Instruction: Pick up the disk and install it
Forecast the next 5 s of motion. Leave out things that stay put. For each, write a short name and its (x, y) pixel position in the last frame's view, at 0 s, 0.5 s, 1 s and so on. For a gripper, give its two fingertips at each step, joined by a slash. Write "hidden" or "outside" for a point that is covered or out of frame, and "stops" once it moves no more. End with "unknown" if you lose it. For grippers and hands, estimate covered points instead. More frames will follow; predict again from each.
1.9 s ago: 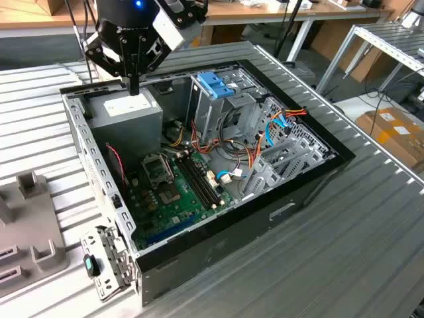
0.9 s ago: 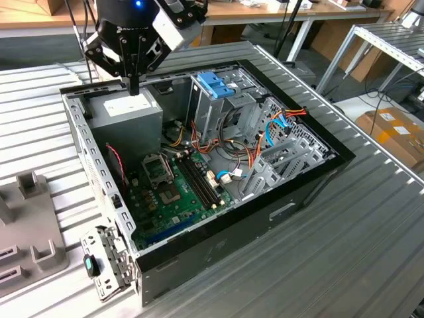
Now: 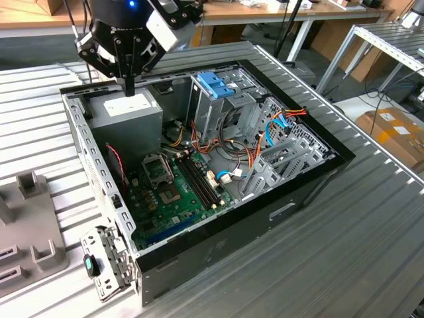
gripper: (131, 95)/(131, 95) (128, 96)/(128, 96) (125, 97)/(125, 97) (120, 98)/(120, 98) (117, 98)/(116, 99) (113, 99)/(113, 99) (110, 100)/(109, 100) (104, 101)/(104, 101) (98, 102)/(98, 103) (93, 104)/(93, 104) (92, 103)/(91, 103)

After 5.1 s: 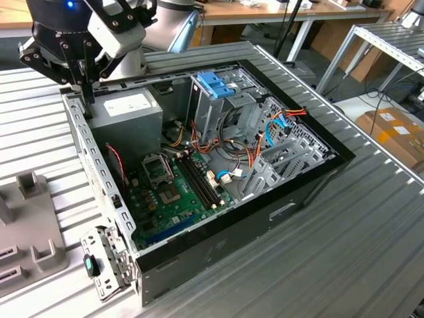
gripper: (91, 103)/(91, 103) (87, 103)/(86, 103) (81, 104)/(81, 104) (76, 105)/(76, 105) (71, 105)/(71, 106) (66, 107)/(65, 107) (62, 107)/(62, 107) (62, 107)/(61, 108) (61, 108)/(61, 108) (57, 109)/(56, 109) (50, 110)/(50, 110)

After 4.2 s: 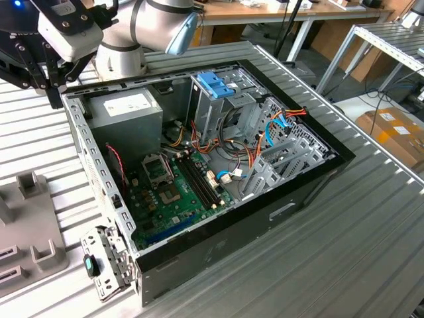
gripper: (60, 108)/(60, 108) (54, 109)/(54, 109) (48, 110)/(47, 111) (42, 112)/(41, 112) (36, 113)/(36, 113) (31, 114)/(31, 114) (26, 115)/(26, 116) (21, 117)/(21, 117) stops

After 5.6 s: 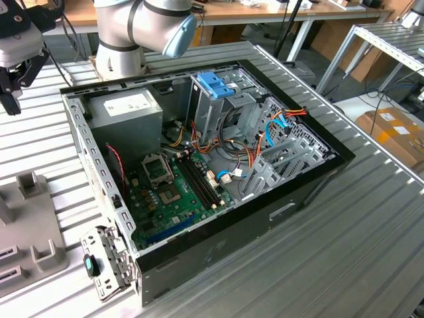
gripper: (18, 115)/(17, 115) (15, 115)/(14, 115) (7, 117)/(7, 117) outside outside outside outside outside outside stops

